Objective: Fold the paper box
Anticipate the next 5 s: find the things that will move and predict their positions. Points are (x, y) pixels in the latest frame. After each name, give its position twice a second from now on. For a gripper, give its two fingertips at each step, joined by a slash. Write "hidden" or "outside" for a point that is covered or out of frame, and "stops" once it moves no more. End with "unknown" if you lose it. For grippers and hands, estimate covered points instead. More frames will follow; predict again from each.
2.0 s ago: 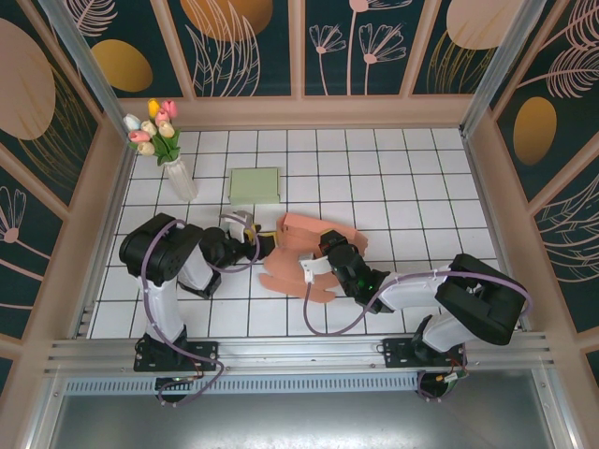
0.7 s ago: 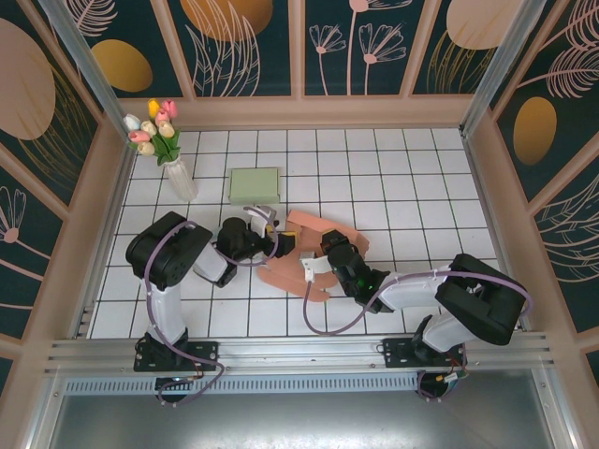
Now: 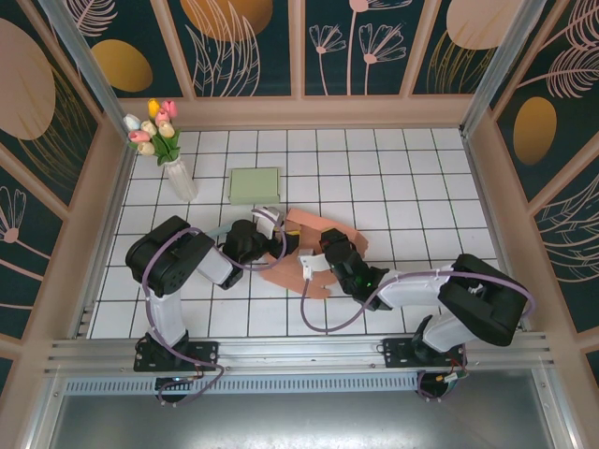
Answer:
pink paper box: (311, 254) (308, 254) (304, 253) (301, 253) (299, 254) (299, 254) (298, 254) (298, 254) (298, 252) (294, 248) (289, 248)
robot's left gripper: (283, 222)/(298, 232) (285, 222)/(290, 225) (278, 219)/(284, 220) (271, 216)/(282, 218) (266, 216)/(279, 218) (268, 228)/(277, 229) (261, 228)/(278, 230) (269, 218)/(281, 220) (273, 223)/(275, 223) (268, 223)/(270, 223) (260, 228)/(262, 228)
robot's right gripper: (327, 231)/(327, 231) (323, 232)/(323, 231) (317, 230)/(317, 230) (316, 231)/(316, 231) (313, 232)/(313, 232) (313, 232)/(313, 232) (312, 232)/(312, 232) (314, 231)/(314, 231) (314, 228)/(315, 224) (318, 208)/(329, 197) (313, 223)/(326, 221)

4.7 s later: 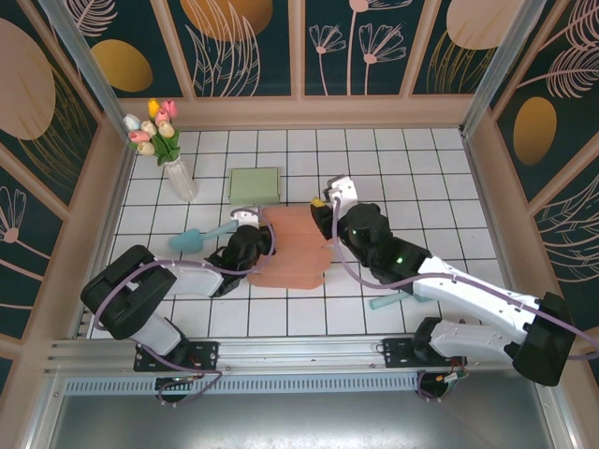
pink paper box: (292, 247) (287, 248) (283, 249) (280, 250) (280, 250) (280, 249) (280, 249) (278, 252) (279, 255) stops
robot's left gripper: (267, 225)/(269, 225) (257, 229)/(259, 228) (253, 230)/(255, 229) (252, 231)/(253, 231) (250, 233)/(252, 233) (250, 232)/(251, 232) (251, 232)/(252, 232) (253, 234)/(255, 233) (252, 233)/(254, 232) (253, 234)/(255, 234) (257, 233)/(259, 233)
robot's right gripper: (316, 200)/(329, 194) (306, 219)/(320, 218) (297, 207)/(312, 207) (294, 214)/(308, 214) (289, 224)/(302, 222) (309, 233)/(325, 232) (305, 238)/(320, 237) (285, 236)/(299, 233) (288, 243)/(304, 237) (357, 221)/(377, 220) (332, 244)/(348, 237)

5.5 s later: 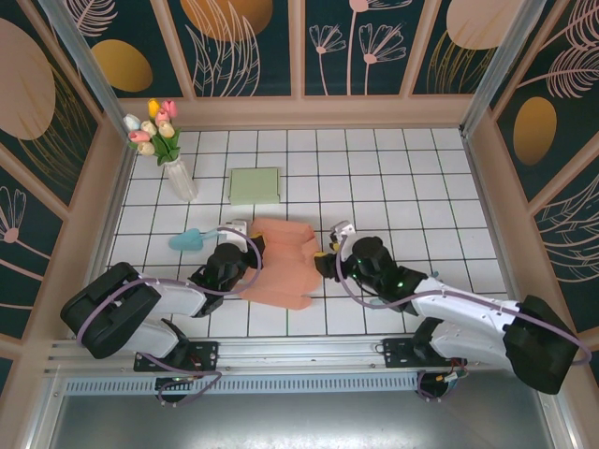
pink paper box: (278, 262) (277, 260) (276, 257) (275, 256) (275, 258) (276, 256) (276, 253) (276, 252) (284, 247) (293, 242) (288, 245)
robot's left gripper: (260, 234)/(261, 234) (259, 233)/(261, 234) (254, 233)/(255, 233) (251, 236)/(253, 236) (253, 239)/(255, 239) (249, 240)/(251, 240) (251, 239)/(253, 239) (253, 238)/(255, 238) (258, 225)/(259, 225) (283, 199)/(285, 200) (288, 208)/(289, 209)
robot's right gripper: (317, 254)/(331, 245) (306, 250)/(322, 241) (304, 239)/(320, 233) (298, 232)/(309, 229) (310, 228)/(314, 228) (292, 236)/(306, 232) (296, 226)/(305, 224) (303, 224)/(310, 223) (311, 224)/(332, 220) (377, 216)/(399, 217) (387, 220)/(408, 221)

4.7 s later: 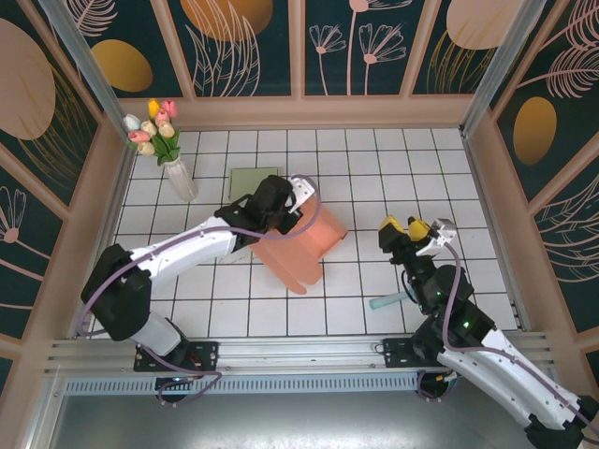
pink paper box: (296, 241) (283, 248) (284, 243) (289, 239) (289, 239) (289, 239) (286, 238) (289, 239) (291, 243) (292, 250) (298, 243)
robot's left gripper: (292, 202)/(293, 204) (282, 216)/(282, 218) (306, 207)/(302, 219) (305, 160)/(318, 179) (267, 189)/(293, 200) (276, 211)/(282, 215) (284, 209)/(285, 210) (284, 219)/(284, 220) (289, 224)/(289, 226) (289, 228)/(289, 230) (290, 219)/(292, 236)
robot's right gripper: (388, 217)/(409, 218) (386, 221)/(406, 222) (385, 223)/(405, 225) (388, 223)/(409, 225) (380, 226)/(403, 227) (377, 226)/(401, 227) (355, 226)/(380, 217) (343, 202)/(360, 184) (323, 225)/(330, 203) (306, 238)/(307, 227) (313, 232)/(313, 231)

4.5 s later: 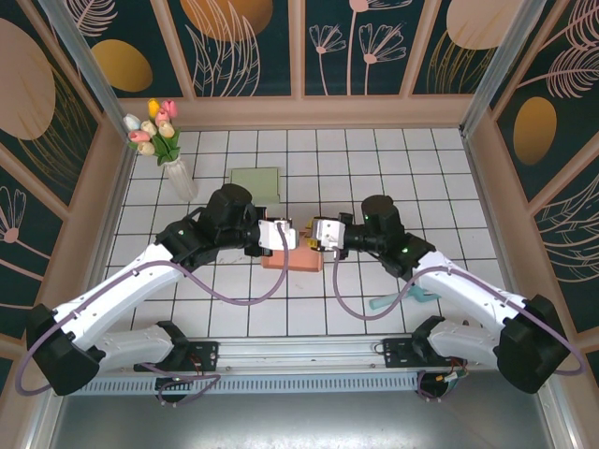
pink paper box: (292, 250) (298, 243) (305, 237) (308, 233) (306, 232) (305, 236) (306, 241) (305, 245) (303, 248) stops
robot's left gripper: (289, 229)/(289, 230) (290, 218)/(292, 235) (240, 136)/(258, 146) (258, 175)/(276, 174) (272, 197)/(286, 192) (281, 207)/(294, 200) (278, 229)/(289, 225) (275, 236)/(286, 231) (272, 238)/(284, 232) (268, 238)/(282, 232) (240, 235)/(261, 226)
robot's right gripper: (306, 238)/(307, 227) (314, 232)/(314, 231) (330, 225)/(330, 225) (333, 220)/(333, 219) (329, 220)/(329, 220) (325, 223)/(325, 223) (326, 244)/(328, 233) (343, 250)/(345, 229) (332, 213)/(352, 203) (318, 235)/(340, 232) (319, 240)/(341, 238)

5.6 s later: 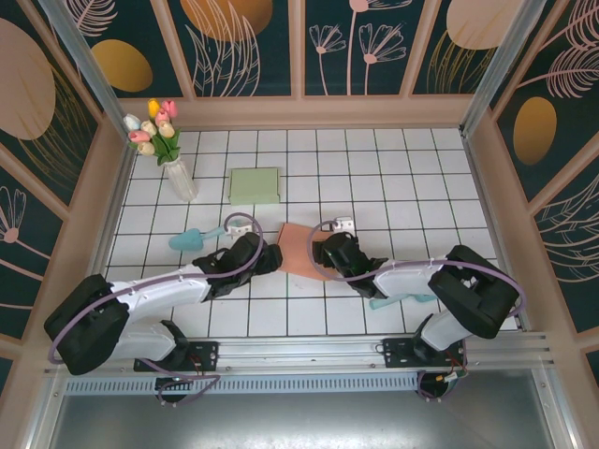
robot's left gripper: (251, 257)/(275, 252) (266, 247)/(291, 241) (267, 254)/(291, 247) (270, 261)/(288, 253) (269, 265)/(287, 255) (271, 254)/(290, 245) (261, 248)/(289, 234) (260, 265)/(288, 253) (267, 265)/(289, 255) (268, 270)/(292, 256) (271, 275)/(295, 261)
robot's right gripper: (320, 242)/(341, 240) (319, 242)/(340, 240) (320, 243)/(341, 240) (317, 242)/(337, 240) (315, 241)/(335, 241) (316, 256)/(335, 256) (315, 262)/(333, 264) stops

